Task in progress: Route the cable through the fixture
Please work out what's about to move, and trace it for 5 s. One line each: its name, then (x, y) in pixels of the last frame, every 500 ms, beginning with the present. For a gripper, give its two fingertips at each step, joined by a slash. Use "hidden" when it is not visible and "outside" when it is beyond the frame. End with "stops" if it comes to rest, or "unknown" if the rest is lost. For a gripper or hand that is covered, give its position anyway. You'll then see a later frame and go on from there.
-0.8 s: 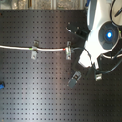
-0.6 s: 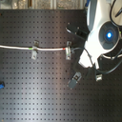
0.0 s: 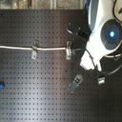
white cable with colored marks: (61, 49) (61, 49) (62, 49) (63, 49) (63, 49) (64, 49) (63, 48) (63, 48) (62, 48) (63, 49) (64, 50)
robot's right gripper: (89, 49)/(90, 48) (90, 53)/(91, 52) (92, 56)/(92, 55) (92, 56)/(93, 56) (94, 54)/(95, 53) (97, 51)/(98, 50) (93, 49)/(94, 48) (93, 46)/(93, 45) (89, 48)/(90, 47) (90, 53)/(91, 52) (94, 53)/(95, 51)

